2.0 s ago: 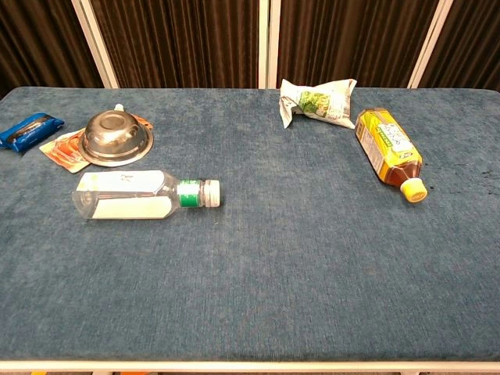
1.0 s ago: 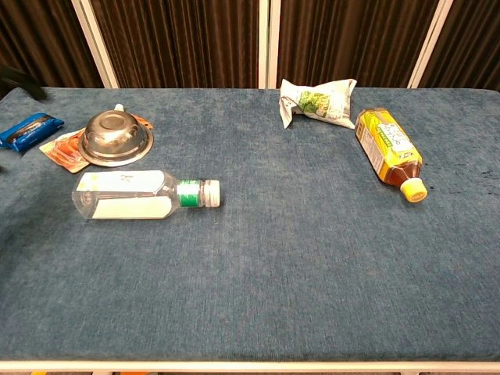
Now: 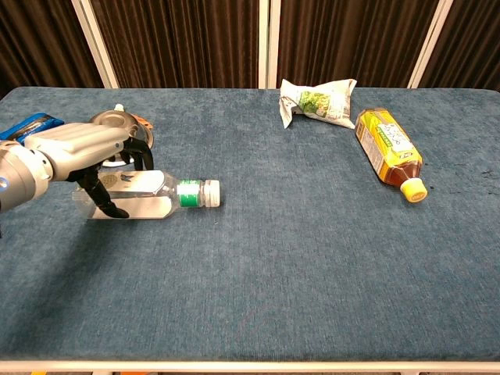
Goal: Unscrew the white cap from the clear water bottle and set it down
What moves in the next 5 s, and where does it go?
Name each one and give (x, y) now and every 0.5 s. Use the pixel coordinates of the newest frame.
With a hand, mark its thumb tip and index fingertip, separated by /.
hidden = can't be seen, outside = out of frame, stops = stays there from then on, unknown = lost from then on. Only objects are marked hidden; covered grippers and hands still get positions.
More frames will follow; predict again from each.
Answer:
clear water bottle: (139, 195) (152, 179) (192, 121) (221, 96) (226, 92) (228, 93) stops
white bottle cap: (214, 193) (230, 158) (268, 56) (303, 16) (309, 11) (312, 14) (316, 18) (318, 16) (319, 11) (322, 11) (323, 16)
left robot hand: (127, 216)/(149, 171) (147, 198)/(154, 155) (179, 150)/(184, 92) (205, 133)/(207, 65) (208, 128)/(211, 60) (211, 130)/(213, 62) stops
right robot hand: outside outside outside (404, 53)/(397, 0) (369, 56)/(355, 0) (369, 65)/(354, 0) (370, 66)/(356, 0) (369, 67)/(355, 0) (366, 47)/(351, 0) (370, 65)/(355, 0) (370, 66)/(355, 0)

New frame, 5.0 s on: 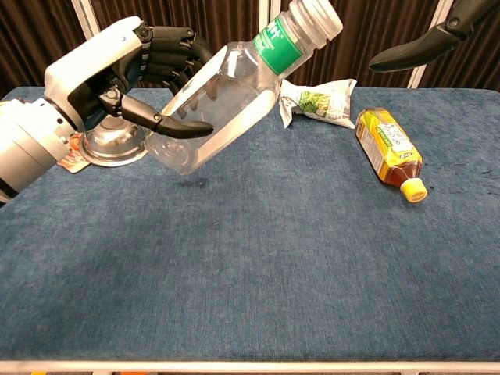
clear water bottle: (232, 94) (232, 94) (232, 90) (234, 89) (234, 89) (232, 91) (223, 100) (203, 124) (160, 191) (146, 195) (141, 194)
white bottle cap: (323, 16) (326, 12) (324, 7) (328, 5) (329, 2) (326, 0) (335, 1) (362, 3) (371, 68) (353, 138) (328, 190)
left robot hand: (213, 128)/(216, 62) (213, 128)/(216, 63) (213, 126)/(215, 59) (214, 126)/(216, 58) (213, 126)/(216, 57) (212, 128)/(215, 60) (204, 136)/(207, 71) (184, 154)/(193, 94) (149, 212)/(164, 166) (129, 198)/(154, 155) (52, 166)/(75, 109)
right robot hand: (370, 66)/(355, 0) (366, 69)/(352, 0) (359, 47)/(341, 0) (347, 25)/(328, 0) (339, 18)/(319, 0) (334, 13)/(315, 0) (341, 9)/(323, 0) (371, 5)/(353, 0) (383, 76)/(362, 54) (364, 147)/(344, 124) (354, 166)/(332, 139)

